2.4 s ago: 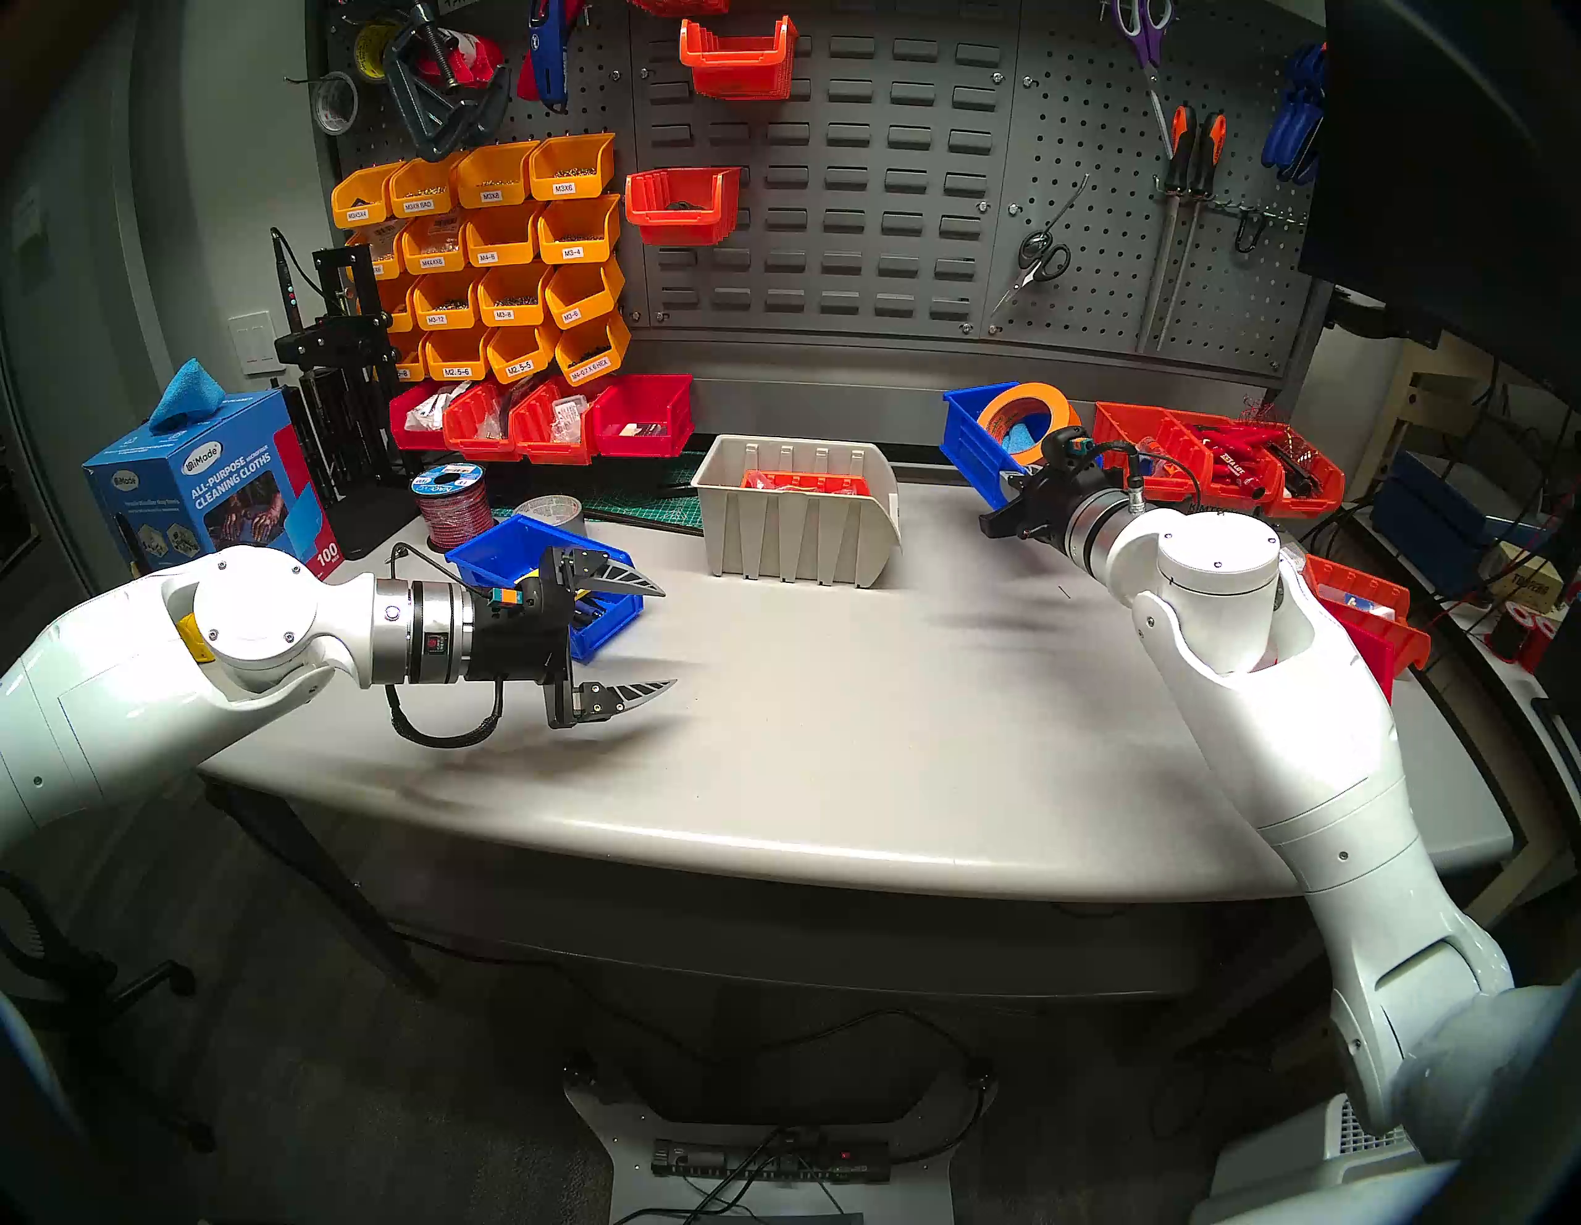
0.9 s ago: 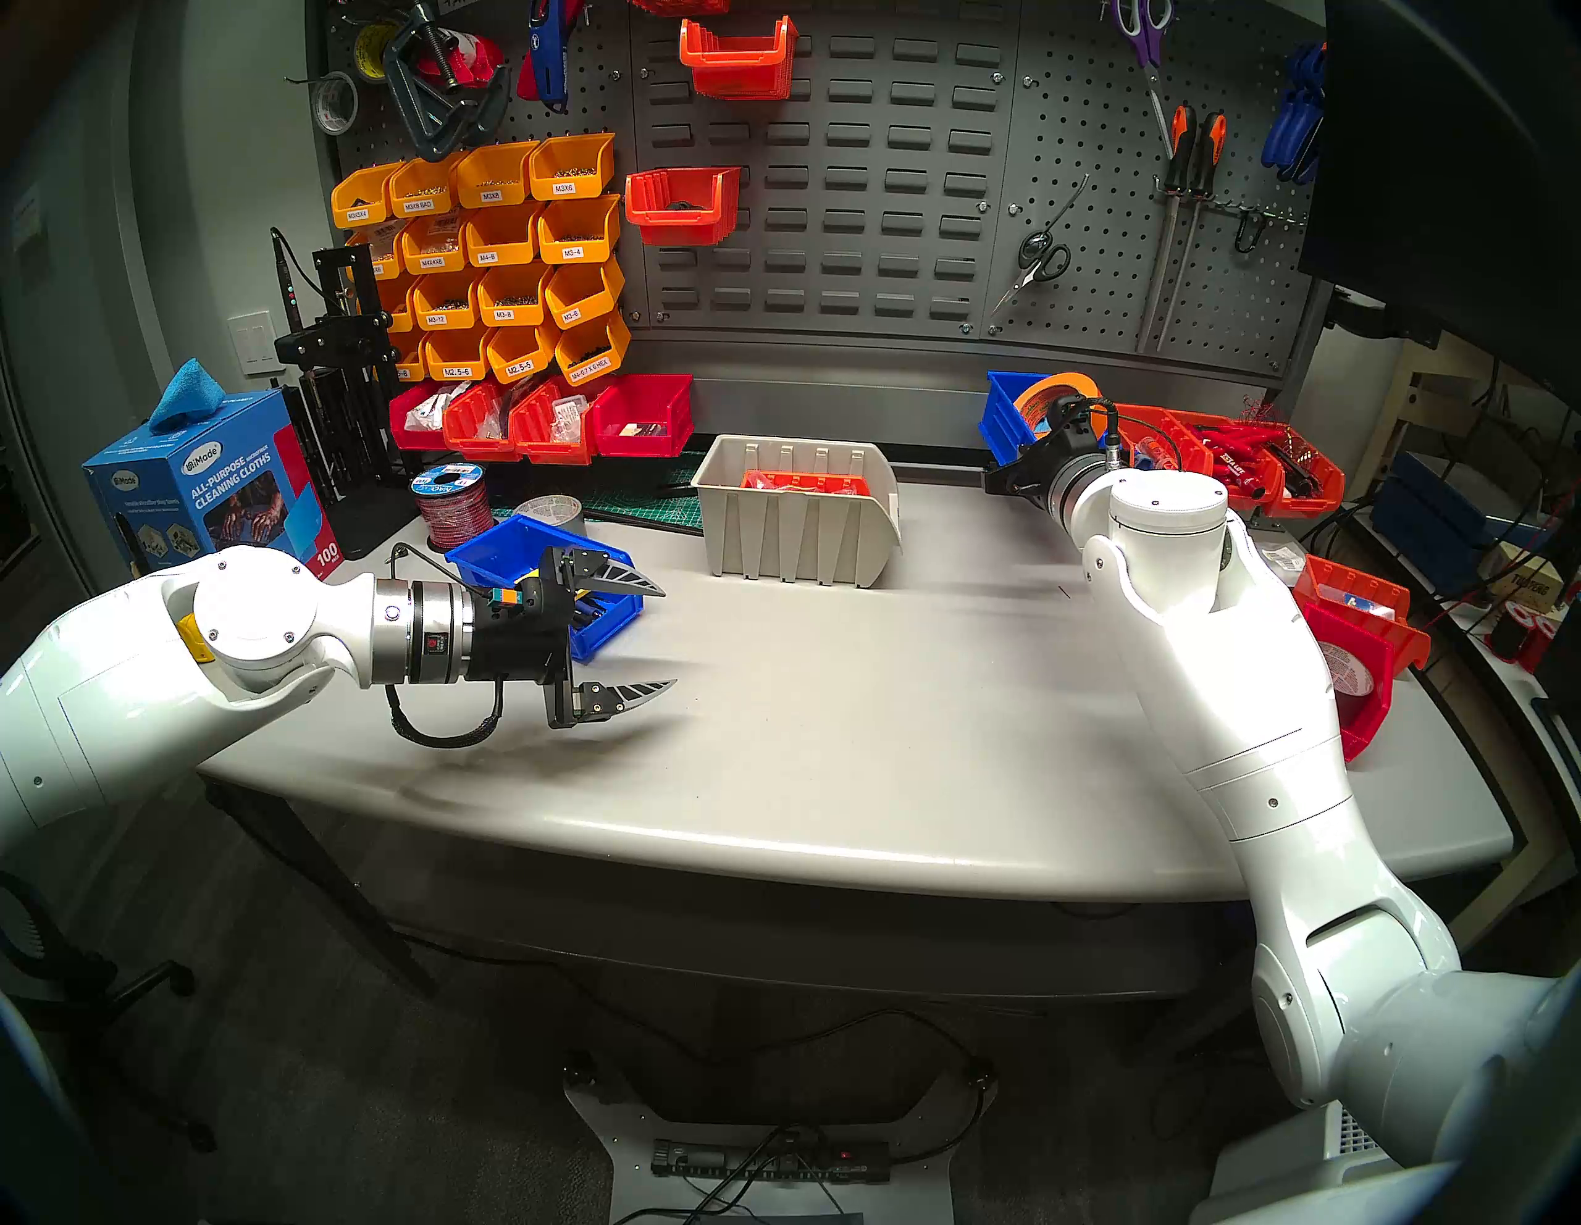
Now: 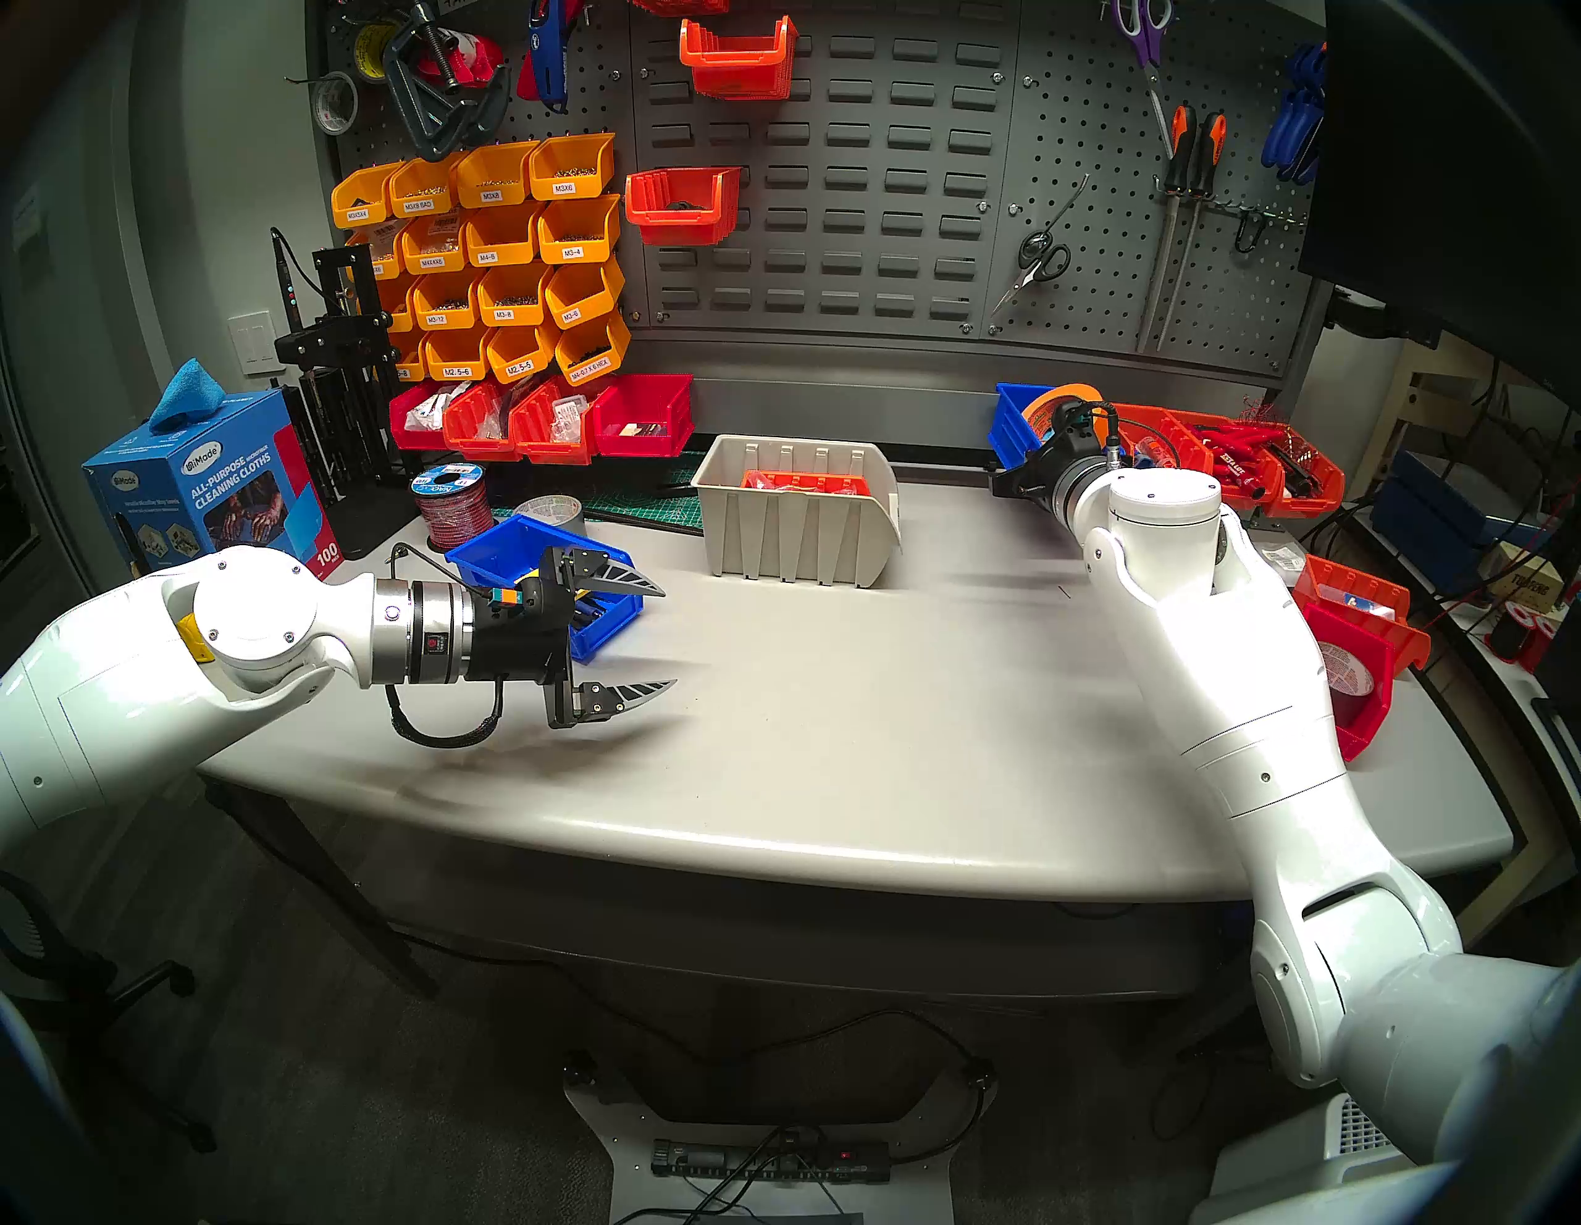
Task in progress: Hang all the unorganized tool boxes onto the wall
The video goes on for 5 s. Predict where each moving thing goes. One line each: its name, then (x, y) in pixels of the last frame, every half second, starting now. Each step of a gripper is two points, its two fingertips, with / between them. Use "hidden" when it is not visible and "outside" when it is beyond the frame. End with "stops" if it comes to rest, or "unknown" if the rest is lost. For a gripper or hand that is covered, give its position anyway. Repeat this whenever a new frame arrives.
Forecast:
robot's right gripper: (1045, 458)/(1043, 458) (1044, 452)/(1043, 452) (1044, 449)/(1042, 449) (1039, 442)/(1037, 442) (1038, 442)/(1036, 443) (1046, 450)/(1044, 451) (1047, 467)/(1045, 468) (1082, 478)/(1014, 494) (1065, 498)/(997, 521) (1048, 518)/(983, 550) (1034, 506)/(973, 546)

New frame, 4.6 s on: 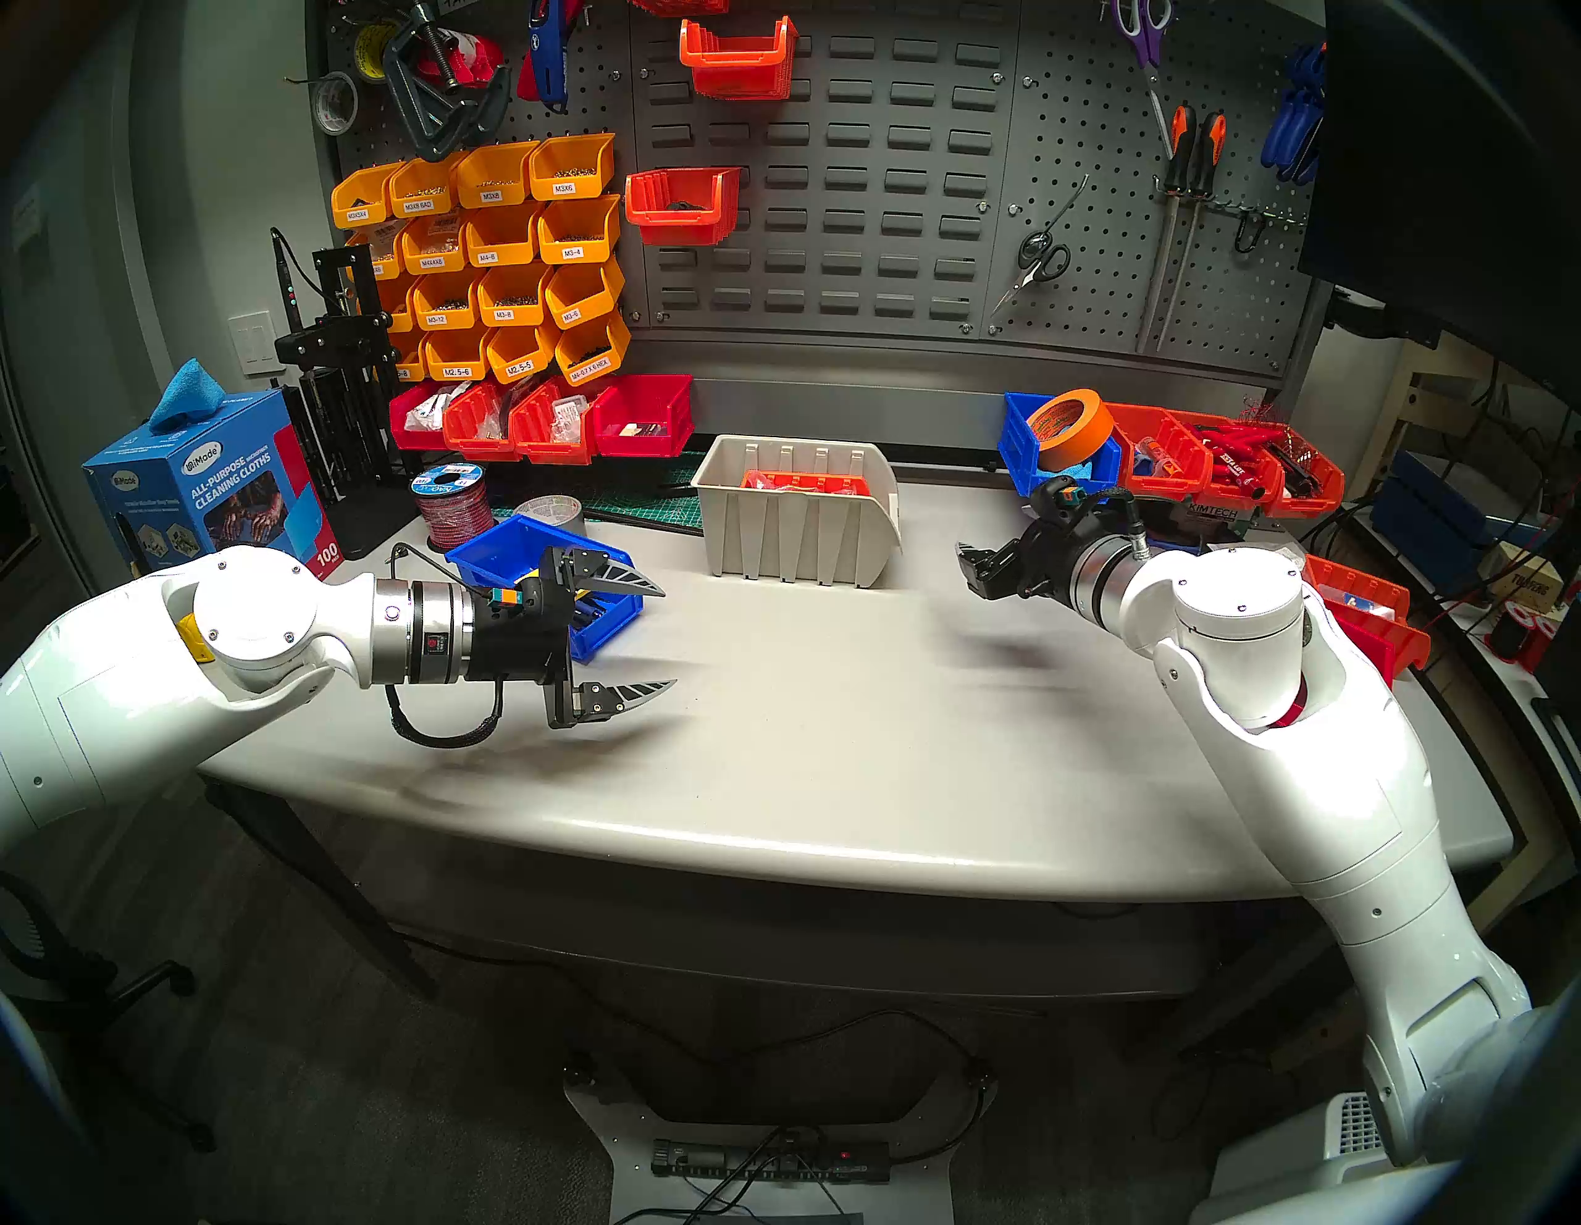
large beige ribbed bin: (798, 511) (798, 511) (798, 511) (798, 511) (798, 511) (797, 511) (797, 512) (805, 516) (814, 528) (815, 539) (807, 555)
robot's right gripper: (1046, 518)/(982, 551) (1031, 503)/(971, 544) (1003, 509)/(948, 555) (978, 502)/(926, 548) (957, 488)/(907, 535) (931, 487)/(880, 536) (905, 505)/(904, 506) (917, 515)/(915, 516) (945, 524)/(943, 525) (931, 551)/(929, 552) (886, 597)/(885, 598)

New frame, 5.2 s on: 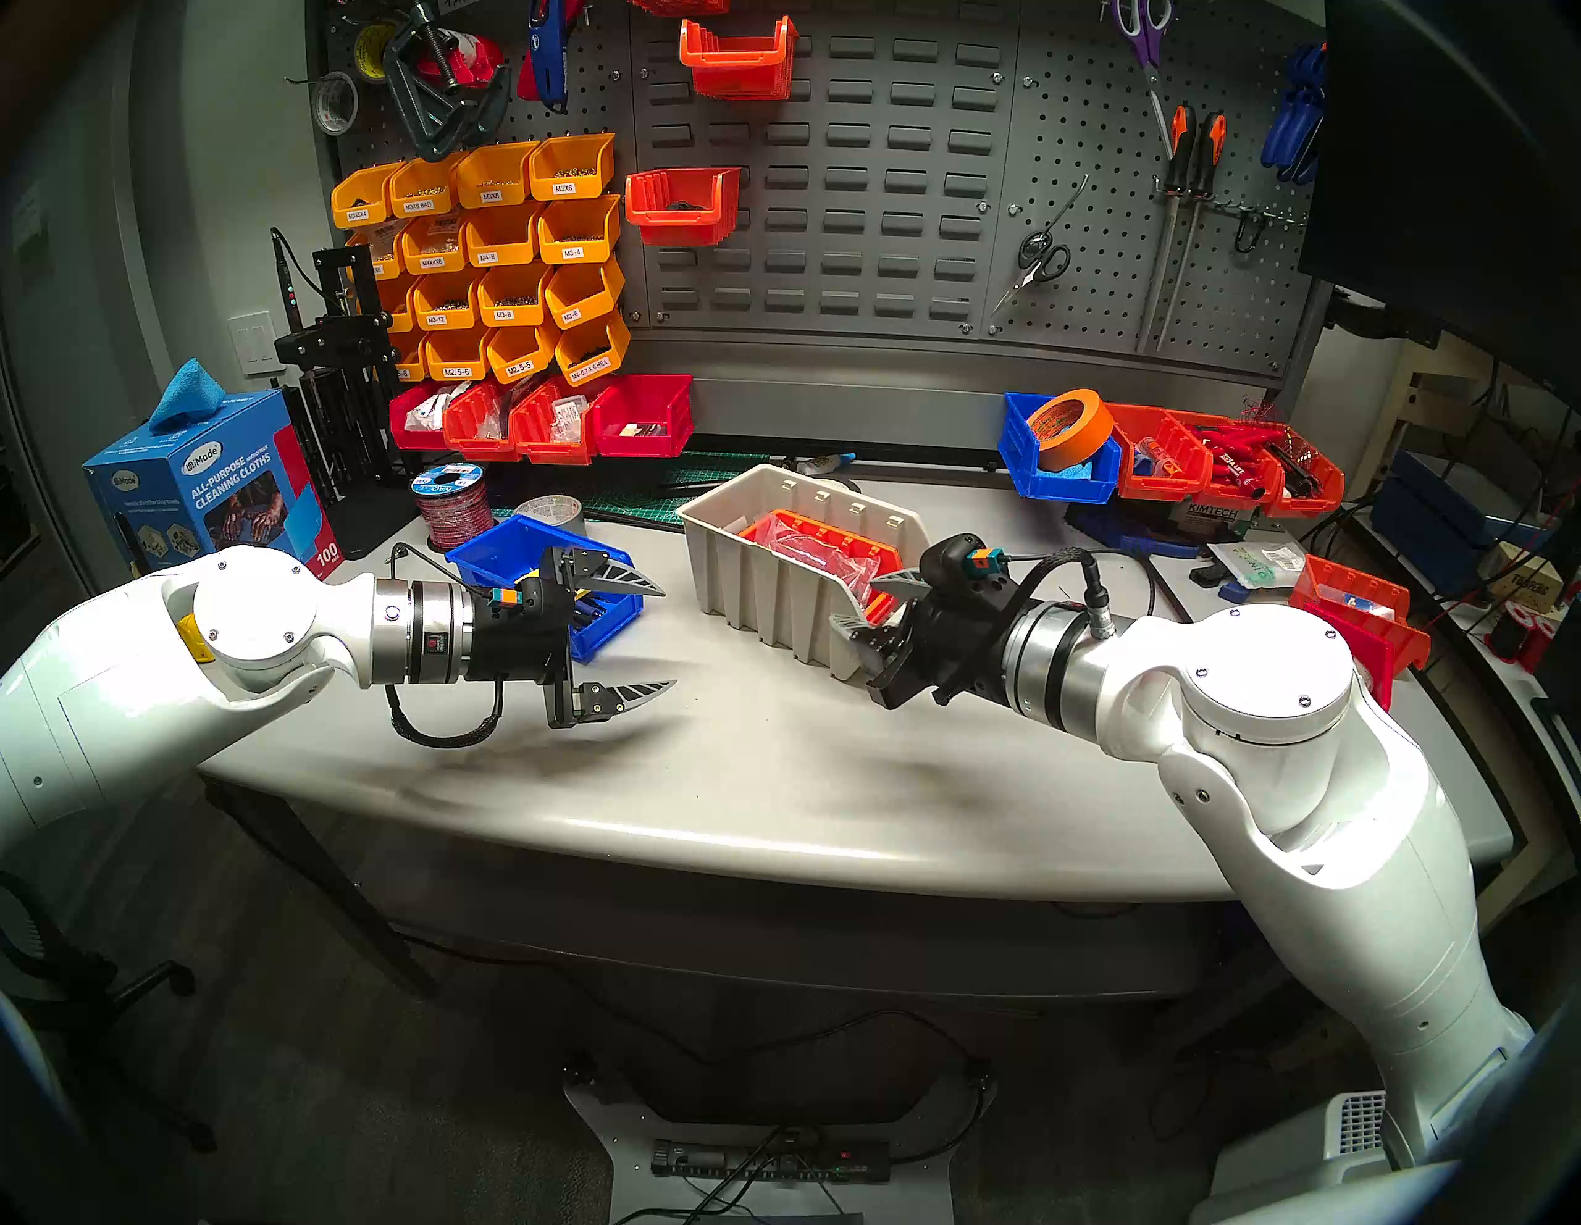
large beige ribbed bin: (805, 561) (810, 561) (810, 561) (810, 561) (795, 563) (820, 558) (845, 547) (856, 529) (863, 516) (877, 504) (892, 494)
robot's right gripper: (890, 613)/(888, 615) (922, 616)/(863, 673) (910, 586)/(852, 643) (905, 574)/(847, 631) (885, 588)/(829, 643) (884, 604)/(882, 606) (905, 581)/(903, 583) (902, 542)/(900, 544) (887, 530)/(884, 532) (883, 520)/(880, 522) (896, 495)/(893, 497)

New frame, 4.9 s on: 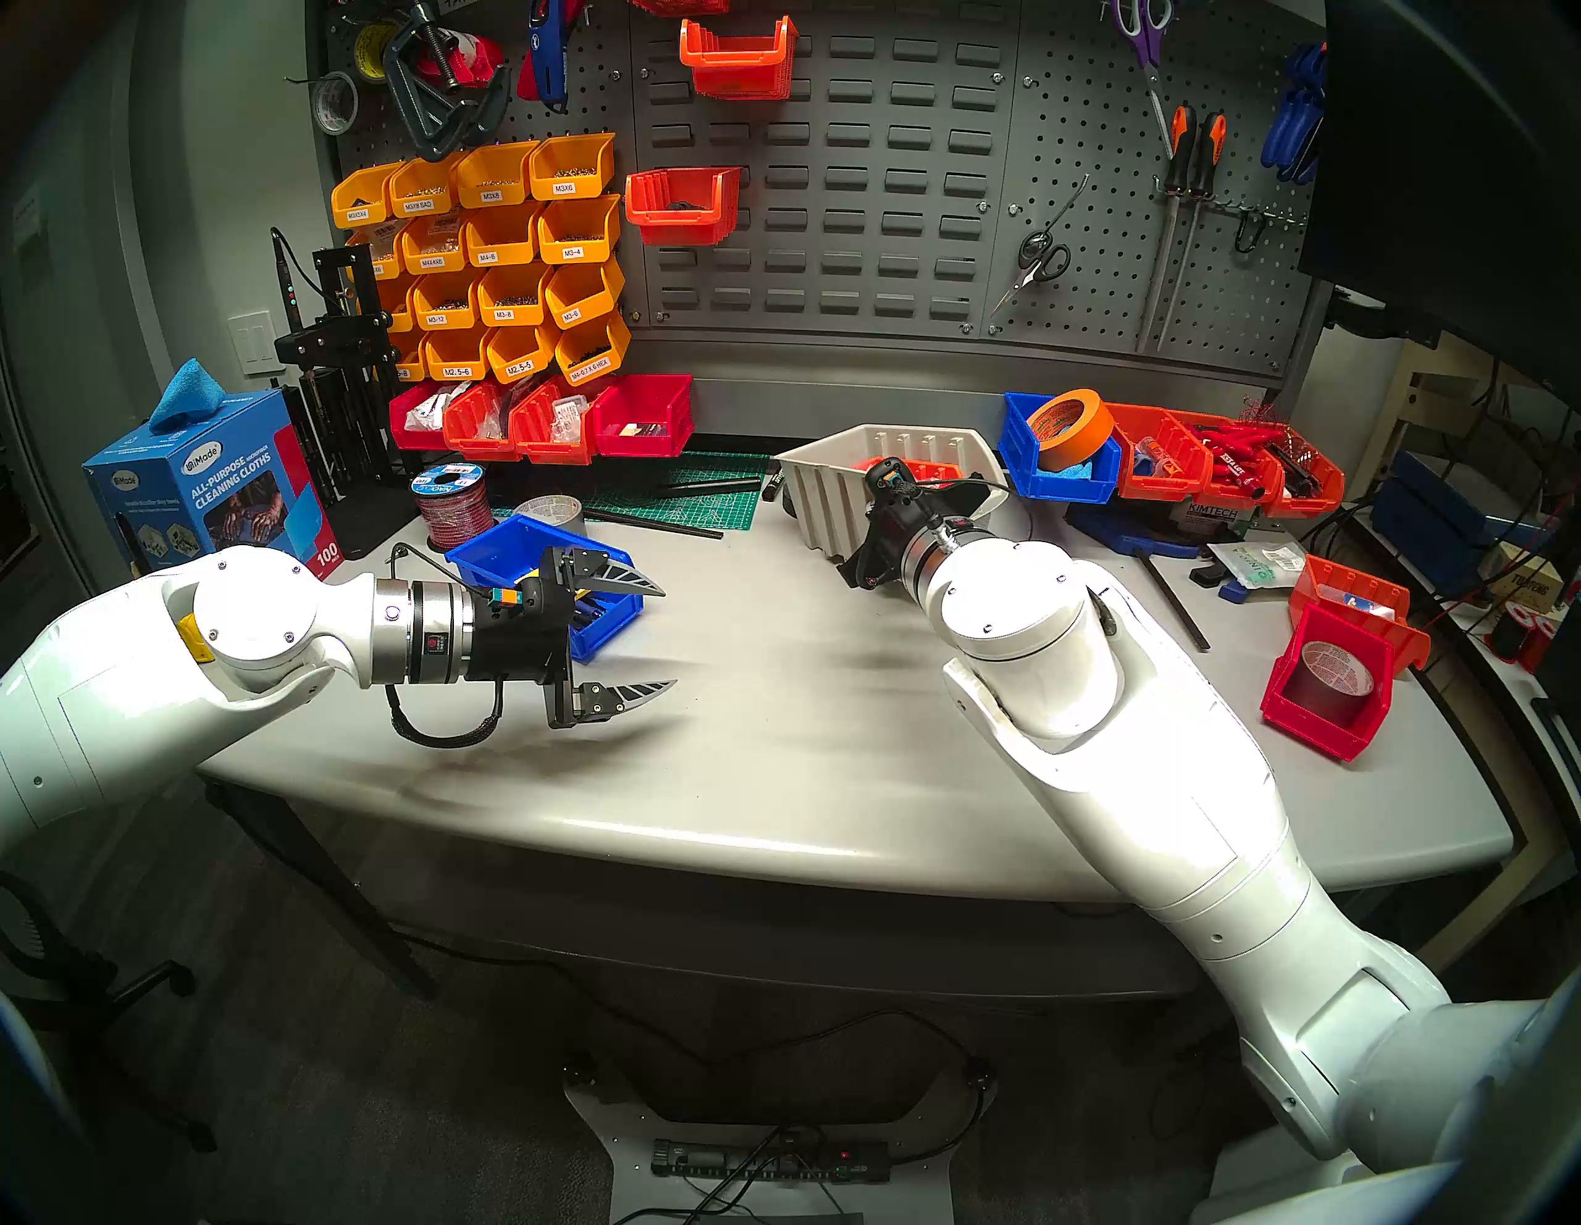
large beige ribbed bin: (889, 494) (903, 492) (902, 499) (893, 519) (889, 529) (889, 529) (883, 526) (883, 522) (911, 513) (920, 498) (928, 475)
robot's right gripper: (893, 505)/(890, 507) (894, 467)/(891, 469) (896, 484)/(892, 485) (904, 570)/(902, 571) (943, 585)/(874, 631) (943, 568)/(876, 615) (926, 569)/(862, 614) (898, 587)/(889, 594) (928, 578)/(918, 585) (928, 562)/(919, 568) (929, 531)/(919, 536)

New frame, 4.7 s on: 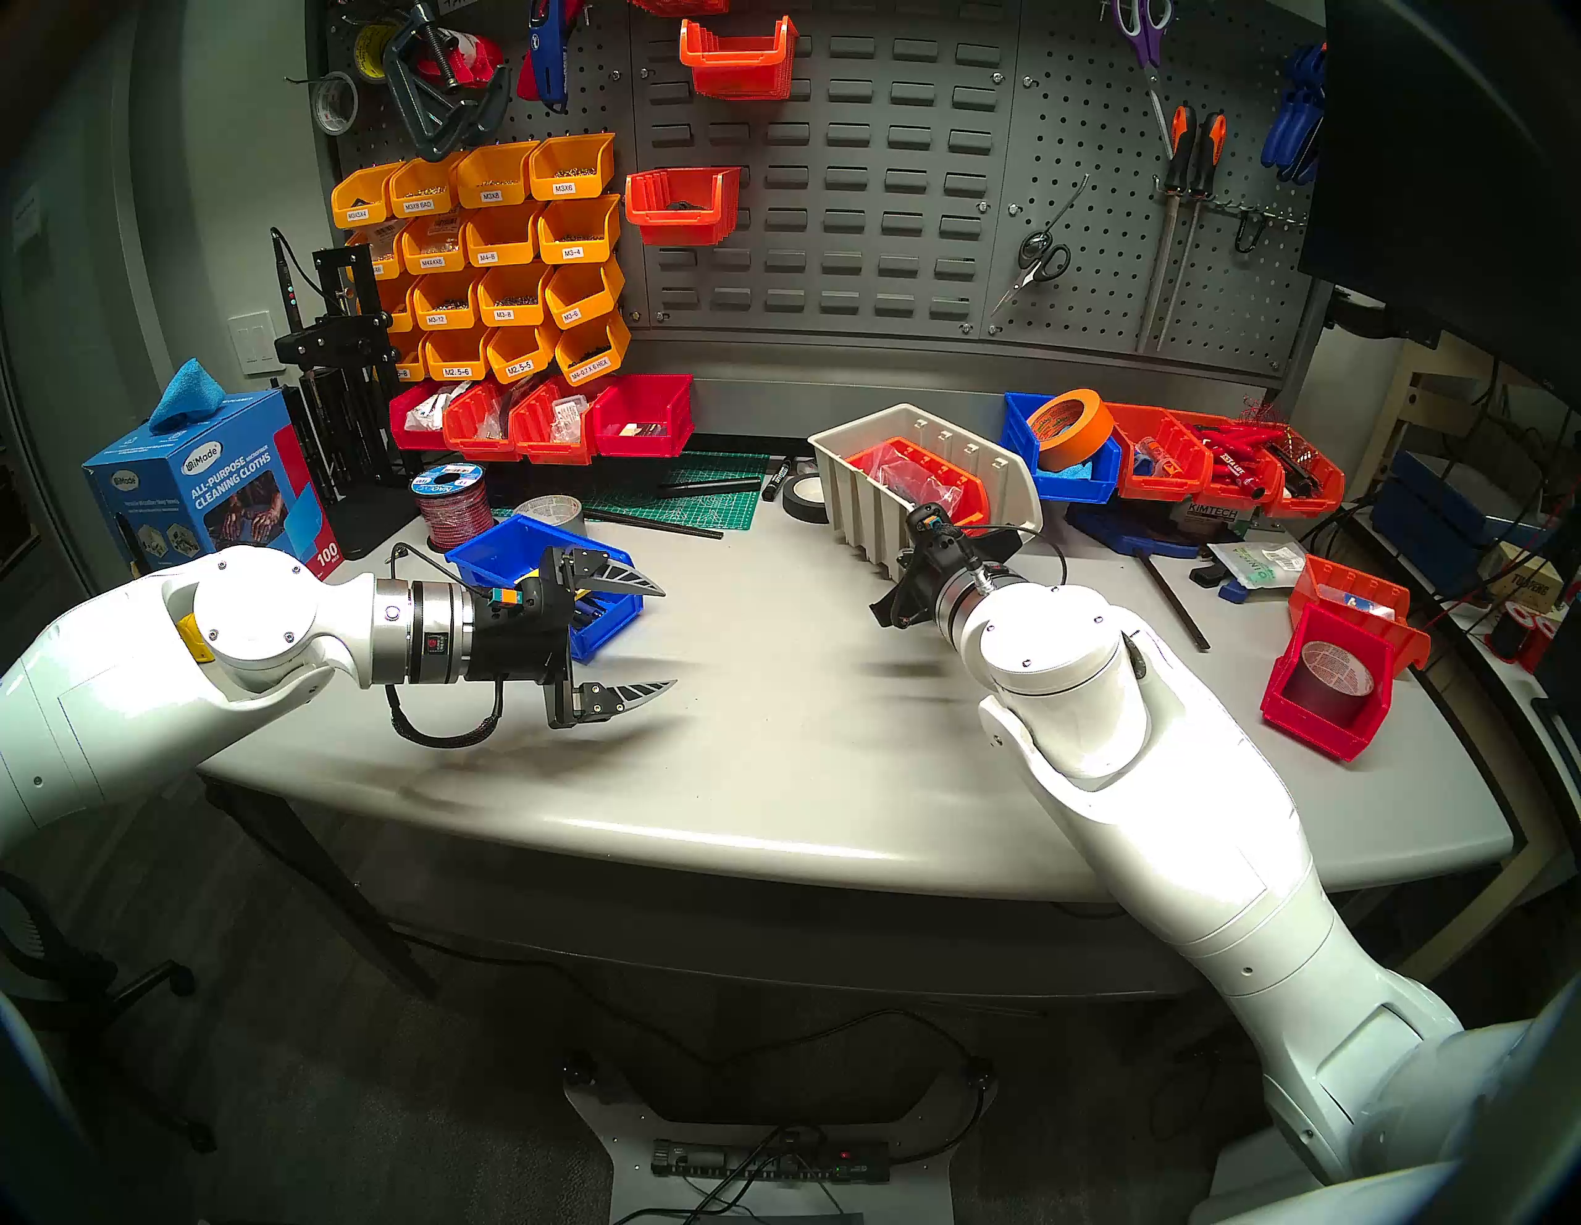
large beige ribbed bin: (924, 491) (931, 464) (934, 452) (938, 445) (943, 439) (958, 445) (954, 457) (951, 449) (960, 445) stops
robot's right gripper: (928, 549)/(919, 554) (930, 522)/(920, 527) (921, 498)/(911, 502) (913, 475)/(902, 477) (913, 474)/(902, 476) (927, 483)/(916, 484) (923, 492)/(912, 493) (920, 483)/(909, 483) (928, 475)/(918, 476) (936, 463)/(926, 464) (919, 468)/(910, 468)

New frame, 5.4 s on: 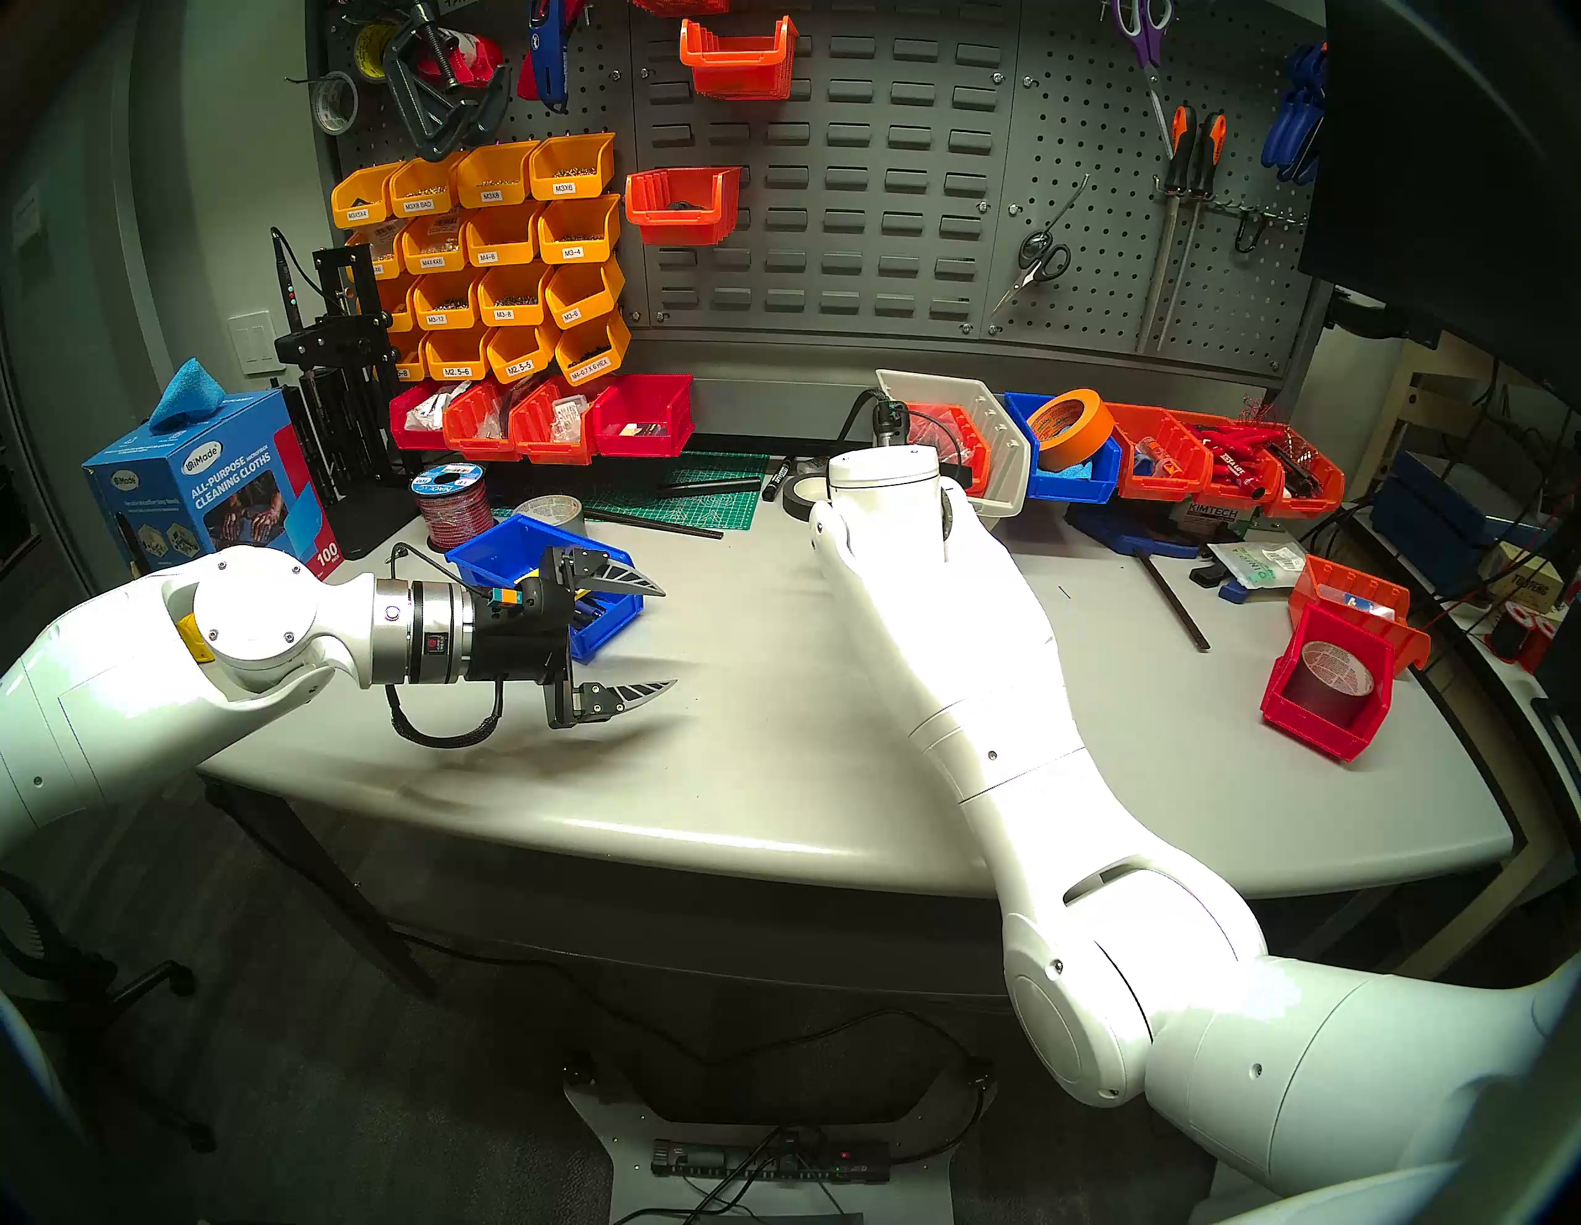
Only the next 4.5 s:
robot's right gripper: (904, 469)/(894, 470) (891, 465)/(882, 466) (898, 472)/(889, 473) (916, 486)/(907, 487) (920, 487)/(911, 487) (955, 497)/(885, 506) (926, 515)/(855, 531) (1004, 517)/(933, 531) (1022, 512)/(957, 527) (1024, 504)/(967, 528)

